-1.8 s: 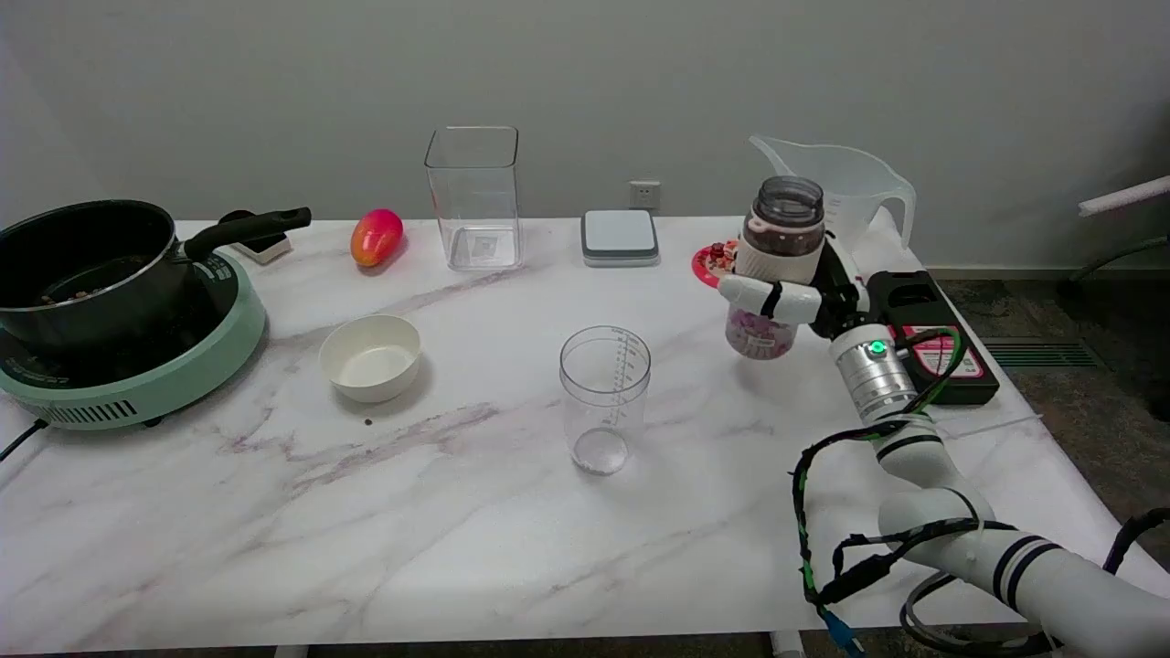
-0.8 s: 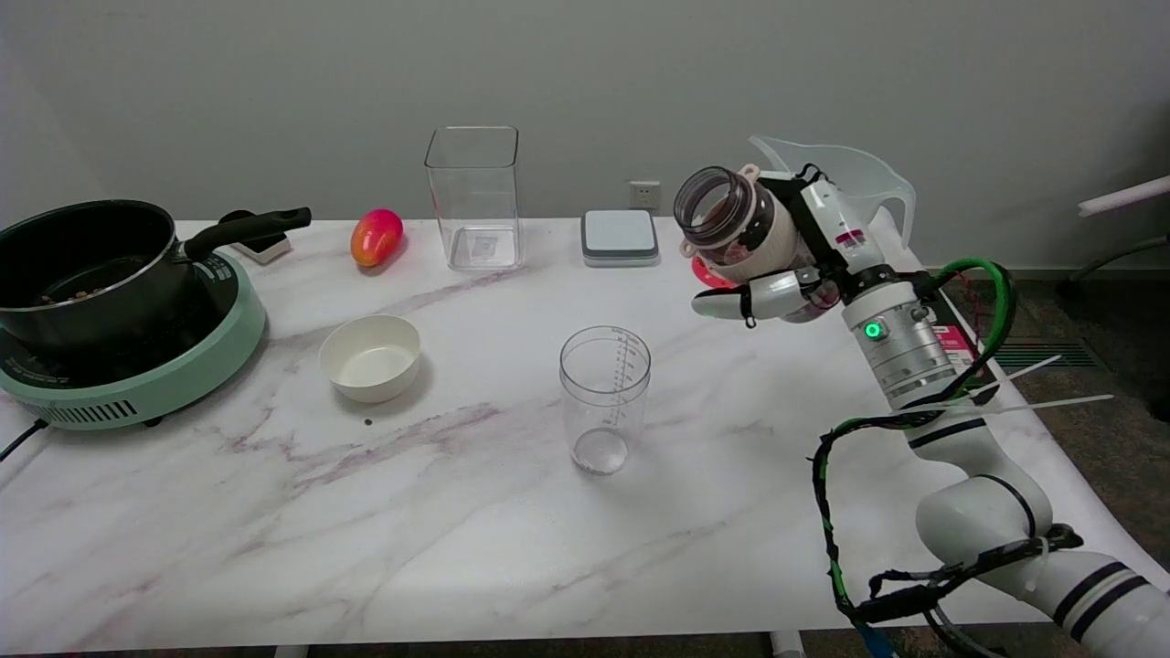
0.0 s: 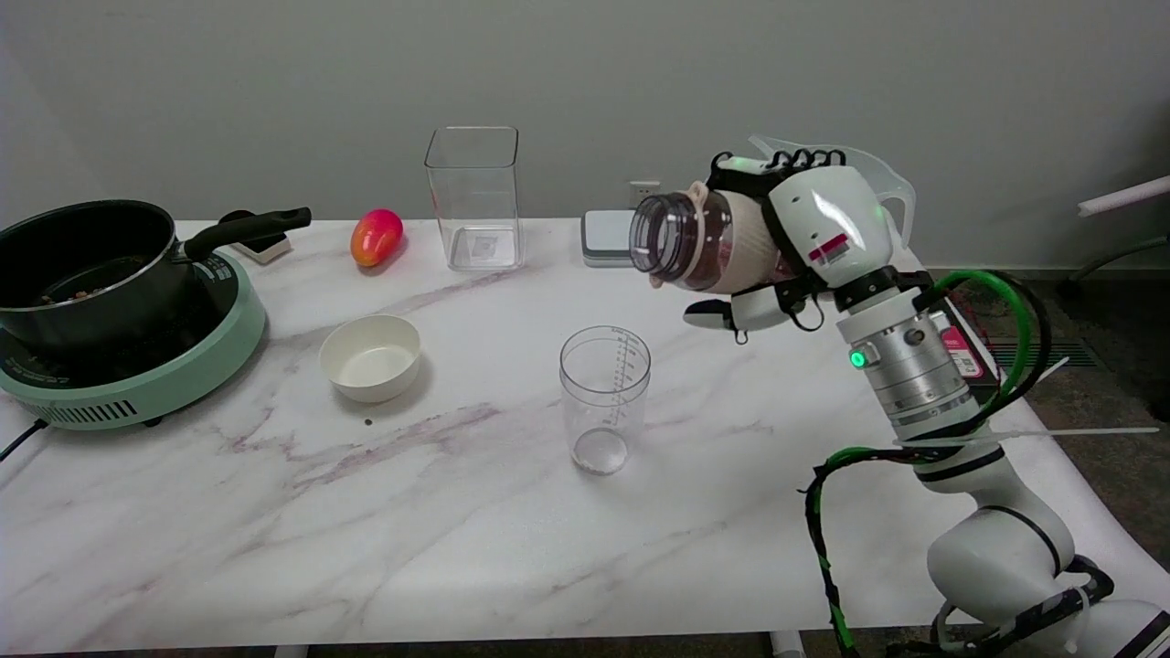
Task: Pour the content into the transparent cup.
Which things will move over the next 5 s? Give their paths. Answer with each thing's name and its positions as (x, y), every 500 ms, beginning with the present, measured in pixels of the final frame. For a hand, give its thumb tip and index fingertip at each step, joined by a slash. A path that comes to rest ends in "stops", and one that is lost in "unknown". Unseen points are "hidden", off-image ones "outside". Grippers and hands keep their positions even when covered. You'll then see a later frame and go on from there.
clear bottle with beige sleeve: (735, 243) (728, 261) (735, 269) (743, 277) (749, 279) (746, 280) (737, 279) (728, 273) (724, 259) stops
pink and white candy pieces: hidden hidden hidden hidden hidden (695, 316) (687, 316) (674, 314) stops
white five-fingered robot hand: (686, 316)/(706, 196) (682, 333)/(697, 218) (698, 336)/(700, 225) (710, 343)/(704, 235) (720, 342)/(707, 239) (718, 342)/(699, 244) (712, 342)/(686, 248) (706, 338)/(675, 246) (702, 328)/(667, 238) (706, 325)/(666, 238) (714, 323)/(670, 240)

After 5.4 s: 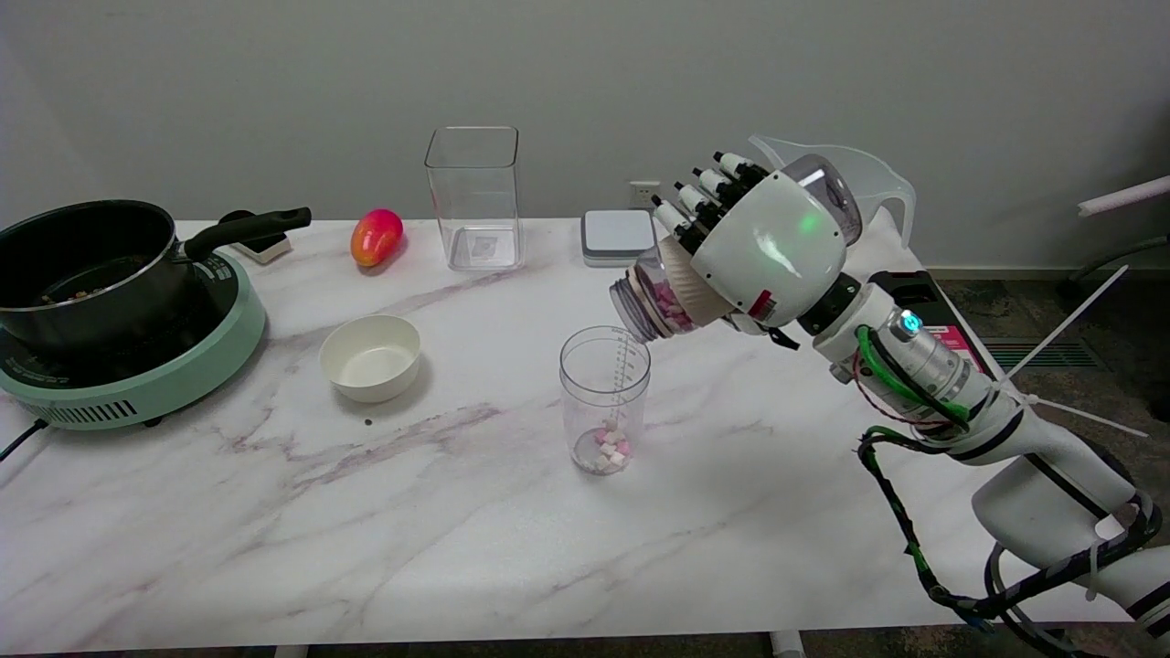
clear bottle with beige sleeve: (735, 250) (738, 237) (737, 235) (734, 237) (729, 238) (724, 237) (724, 223) (718, 222) (703, 232) (697, 228) (690, 225)
pink and white candy pieces: (669, 305) (666, 302) (643, 353) (615, 417) (603, 443) stops
white five-fingered robot hand: (720, 316)/(673, 234) (725, 304)/(671, 225) (724, 302)/(668, 226) (723, 303)/(665, 229) (718, 304)/(659, 233) (712, 303)/(651, 235) (711, 291)/(648, 223) (706, 291)/(641, 223) (694, 302)/(626, 237) (688, 299)/(618, 235) (682, 296)/(610, 233)

